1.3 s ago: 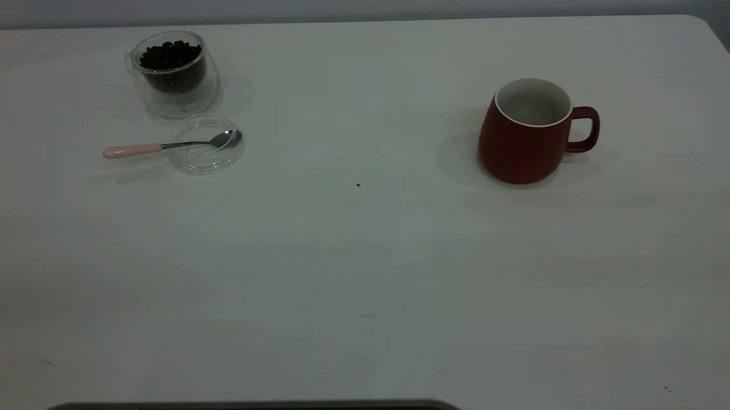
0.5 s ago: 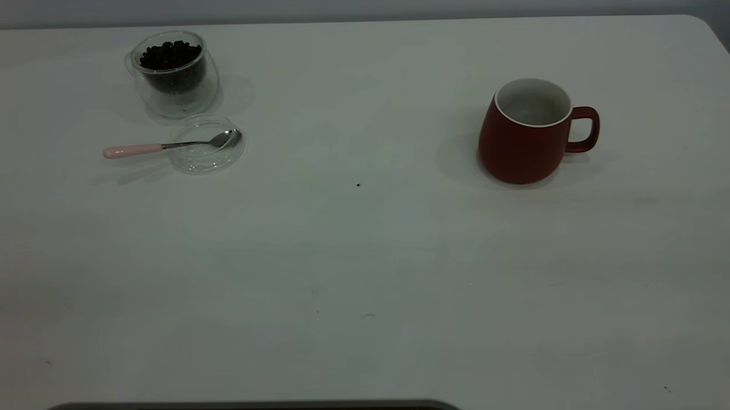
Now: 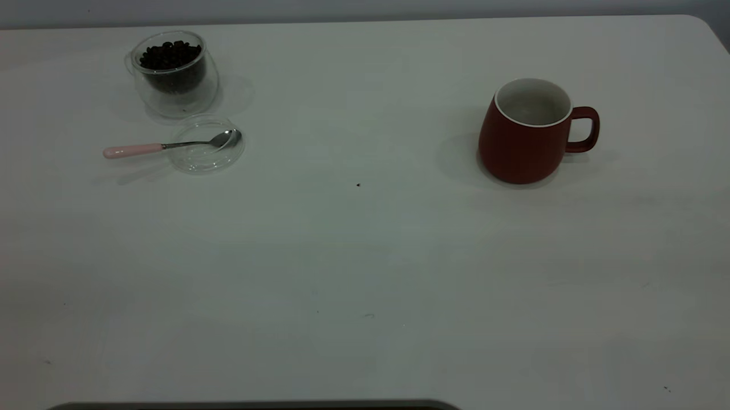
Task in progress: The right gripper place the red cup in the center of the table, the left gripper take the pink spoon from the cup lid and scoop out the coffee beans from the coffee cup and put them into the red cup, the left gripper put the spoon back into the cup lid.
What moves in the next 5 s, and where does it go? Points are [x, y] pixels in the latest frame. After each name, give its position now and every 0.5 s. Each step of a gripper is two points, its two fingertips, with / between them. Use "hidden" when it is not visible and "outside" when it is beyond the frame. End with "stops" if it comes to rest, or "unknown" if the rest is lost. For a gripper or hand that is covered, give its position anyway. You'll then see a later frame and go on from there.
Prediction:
red cup: [533, 131] [533, 131] [533, 131] [533, 131] [533, 131] [521, 129] [486, 122] [435, 113] [385, 104] stops
robot's right gripper: outside outside outside outside [647, 129]/[663, 95] [603, 145]/[615, 111] [519, 138]/[533, 106] [406, 123]/[420, 89] [453, 59]/[483, 34] outside outside

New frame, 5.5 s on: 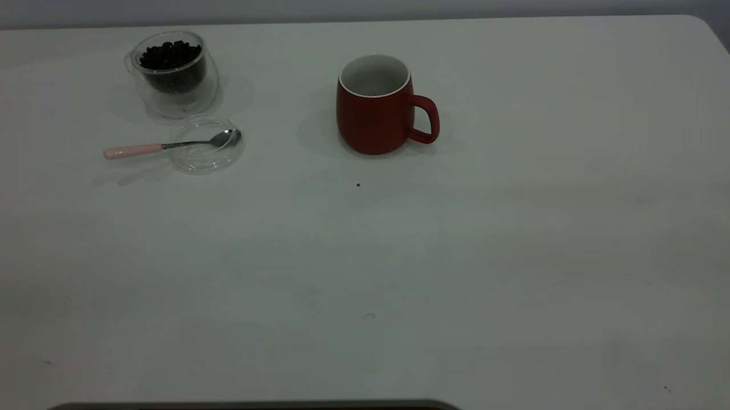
robot's left gripper: outside outside outside outside outside outside outside/[17, 129] [17, 160]/[29, 129] [81, 175]/[94, 139] [120, 175]/[132, 141] [125, 166]/[133, 140]

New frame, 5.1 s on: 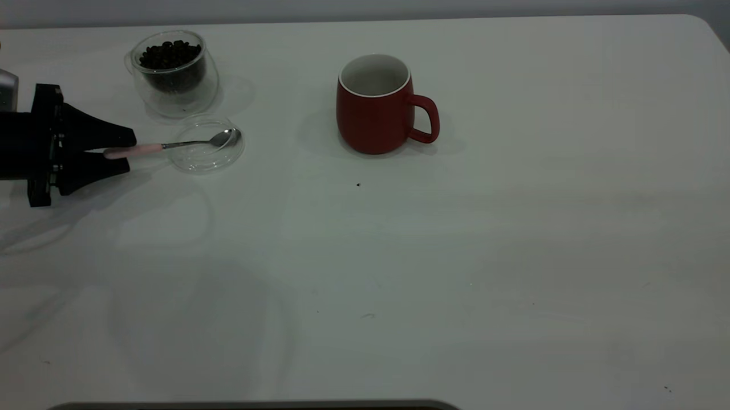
pink-handled spoon: [173, 145] [176, 142] [156, 104] [130, 58] [103, 11] [104, 26] [113, 60] [127, 64] [122, 65] [123, 56] [128, 46]
robot's left gripper: [126, 165]/[133, 139] [129, 154]/[131, 147] [126, 148]/[127, 140] [85, 127]/[85, 118] [23, 8]/outside [29, 42]/[32, 35] [61, 65]/[64, 59] [80, 69]/[82, 62] [74, 70]/[75, 62] [70, 65]/[71, 56] [74, 54]/[74, 45]

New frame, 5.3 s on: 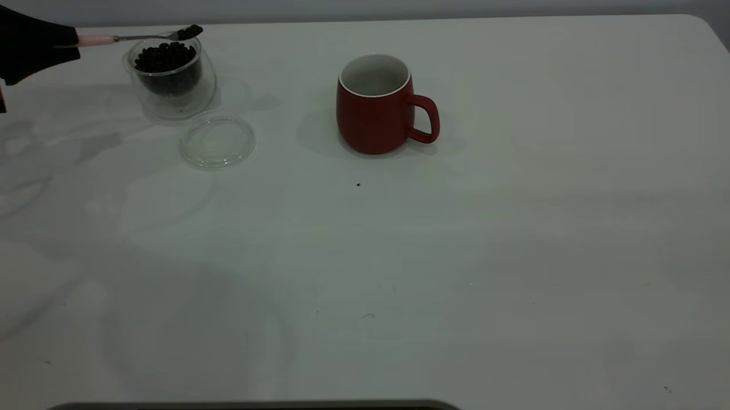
pink-handled spoon: [132, 38] [184, 42] [235, 46] [287, 50] [317, 68] [319, 50] [278, 14] [144, 23] [117, 72] [145, 121] [165, 132]
robot's left gripper: [75, 49]/[74, 39] [134, 53]/[134, 44] [213, 43]/[214, 34] [240, 53]/[242, 44] [272, 65]/[275, 60] [275, 47]/[278, 45] [233, 20]/[235, 15] outside [45, 97]/[48, 89] [96, 135]/[97, 127] [126, 149]/[128, 142]

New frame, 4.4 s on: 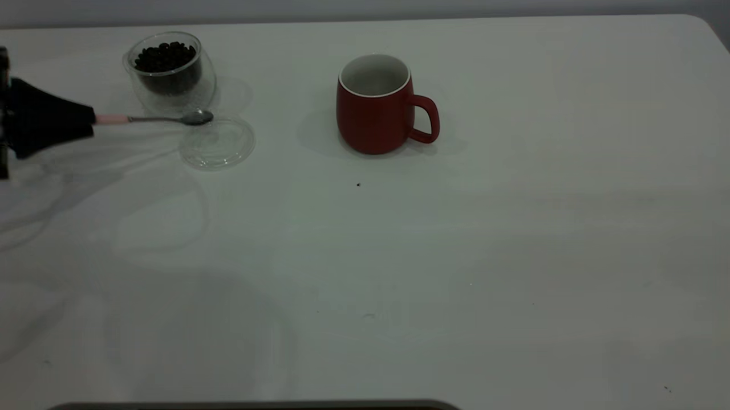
pink-handled spoon: [143, 120] [163, 131] [178, 140] [182, 142] stops
robot's left gripper: [90, 127]/[92, 119] [122, 149]/[124, 141] [130, 150]/[132, 143] [128, 159]/[134, 132] [79, 132]/[84, 101] [6, 5]/outside outside outside outside outside outside

